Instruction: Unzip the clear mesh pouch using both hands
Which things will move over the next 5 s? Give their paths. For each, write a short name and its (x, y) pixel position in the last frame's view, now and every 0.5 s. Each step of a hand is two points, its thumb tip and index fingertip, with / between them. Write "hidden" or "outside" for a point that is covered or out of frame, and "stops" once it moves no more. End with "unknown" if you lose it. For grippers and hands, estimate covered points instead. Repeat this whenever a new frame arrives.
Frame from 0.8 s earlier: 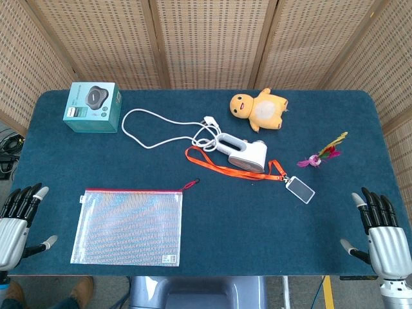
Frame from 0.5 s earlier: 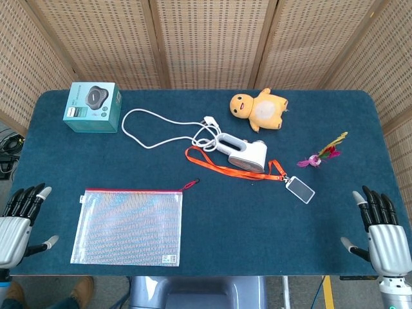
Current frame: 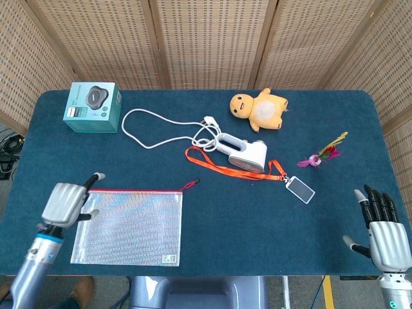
clear mesh pouch with red zipper: (129, 227) (129, 227) (129, 227) (129, 227) (129, 227) (129, 227) (129, 227) (135, 225) (151, 216) (162, 210) (166, 209)
left robot hand: (97, 211)/(103, 176) (152, 196)/(157, 175) (186, 187)/(190, 176) (190, 187)/(193, 177) (192, 187)/(195, 178) (192, 187)/(195, 180) (192, 188)/(195, 183) (194, 184)/(196, 181) (201, 176)/(204, 173) (208, 170)/(210, 167) (211, 169)/(213, 166)
right robot hand: (344, 238)/(356, 191) (349, 236)/(361, 189) (352, 235)/(365, 189) (354, 234)/(368, 188) (355, 233)/(370, 187) (355, 233)/(370, 187) (355, 233)/(370, 187) (344, 231)/(355, 185) (302, 219)/(303, 175) (253, 205)/(249, 170) (223, 195)/(223, 169)

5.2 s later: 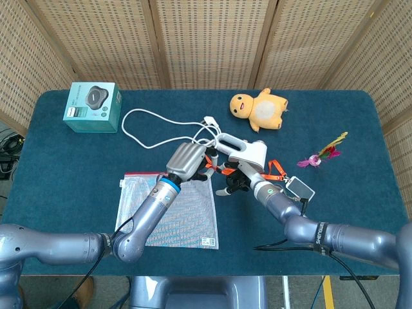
clear mesh pouch with red zipper: (167, 209) (168, 209) (169, 207) (174, 205) (181, 204) (185, 203) (188, 195) (194, 184) (201, 178) (189, 188) (185, 191)
left robot hand: (212, 170)/(214, 167) (211, 169)/(213, 166) (209, 168)/(212, 165) (202, 167)/(205, 163) (189, 165)/(192, 161) (181, 163)/(184, 159) (169, 159)/(171, 155) (143, 156)/(145, 151) (122, 156)/(124, 152) (121, 162)/(118, 125) (102, 174)/(95, 126)
right robot hand: (217, 192)/(218, 169) (209, 188)/(215, 166) (208, 184)/(212, 168) (211, 178)/(212, 170) (213, 173)/(214, 167) (213, 169)/(214, 163) (219, 162)/(221, 155) (234, 154)/(238, 145) (247, 152)/(251, 143) (257, 162)/(260, 131) (273, 175)/(280, 130)

